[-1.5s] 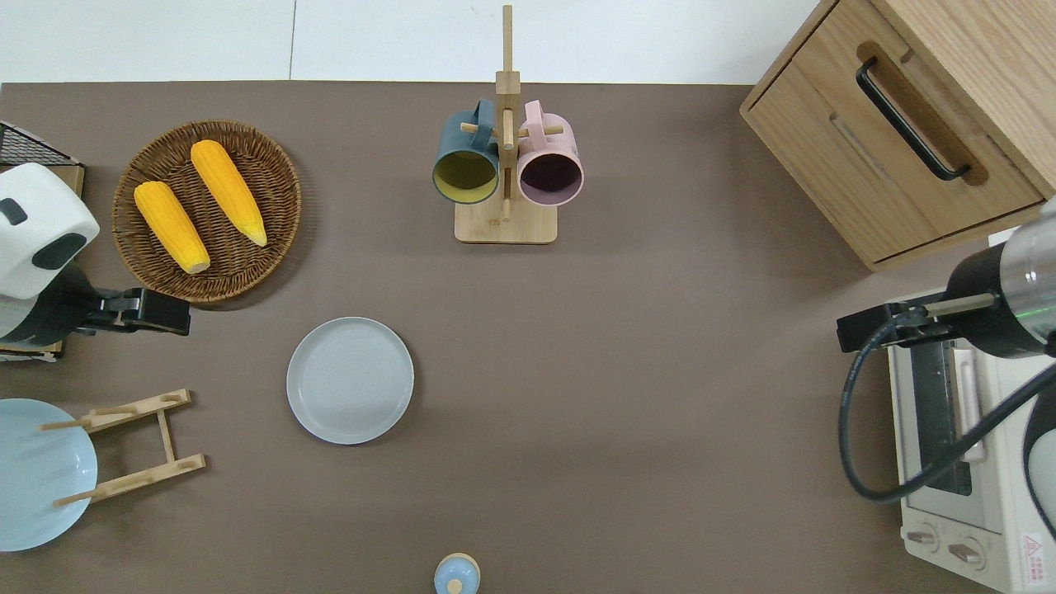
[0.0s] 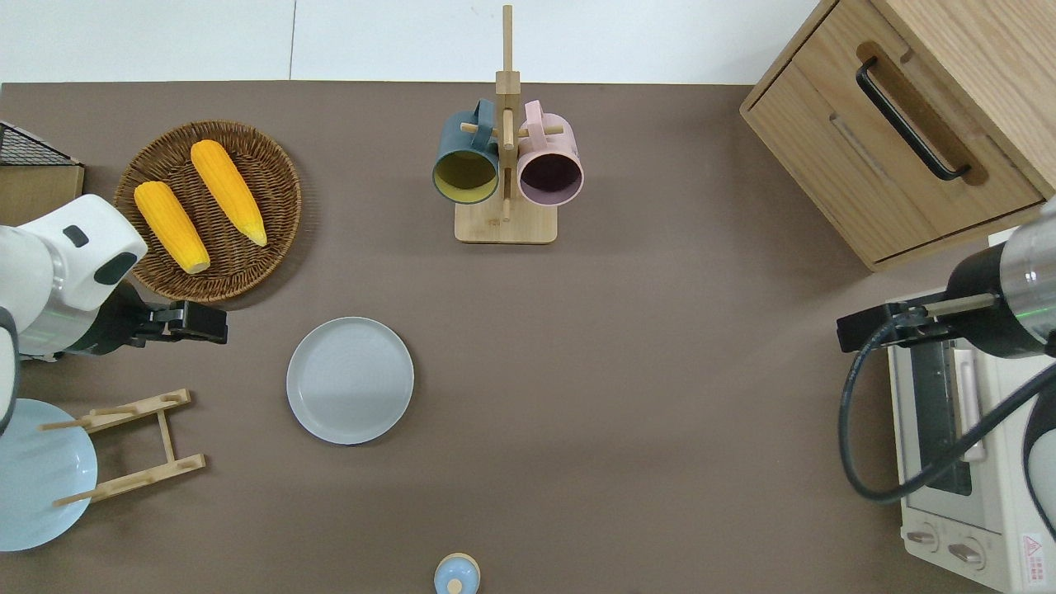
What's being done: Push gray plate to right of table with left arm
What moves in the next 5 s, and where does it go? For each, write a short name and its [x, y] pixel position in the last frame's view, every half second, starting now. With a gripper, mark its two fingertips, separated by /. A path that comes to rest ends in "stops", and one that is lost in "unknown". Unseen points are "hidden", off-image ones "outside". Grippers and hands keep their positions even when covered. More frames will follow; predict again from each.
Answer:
gray plate: [350, 381] [350, 381] [350, 381] [350, 381] [350, 381] [350, 381] [364, 383] [430, 389] [517, 400] [614, 407] [657, 409]
robot's left gripper: [223, 335]/[147, 339] [262, 350]/[195, 354] [296, 371]/[235, 375] [316, 387]/[258, 390] [310, 387]/[275, 389] [296, 385]/[292, 385] [311, 385]/[309, 385] [371, 395]/[369, 395] [459, 410]/[456, 410] [557, 420]/[555, 420] [627, 433]/[625, 434]

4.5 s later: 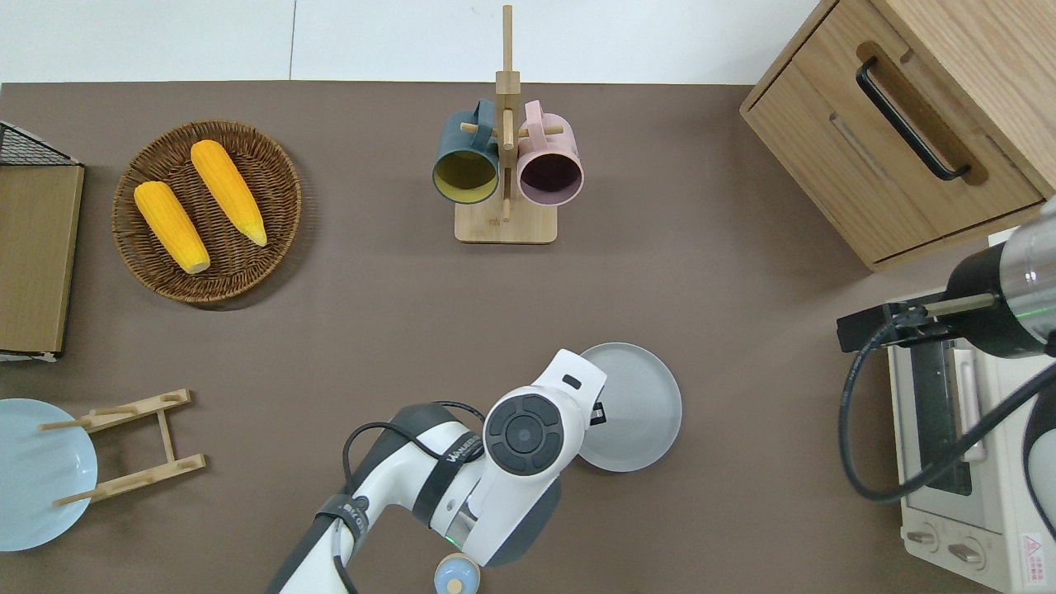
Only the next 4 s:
gray plate: [620, 408] [659, 409] [695, 414] stops
robot's left gripper: [562, 420]/[560, 421] [629, 434]/[626, 434] [651, 416]/[618, 425] [612, 398]/[551, 407] [511, 384]/[446, 386] [353, 366]/[284, 360] [258, 349]/[184, 336] [173, 319]/[86, 307] [157, 322]/[66, 310]

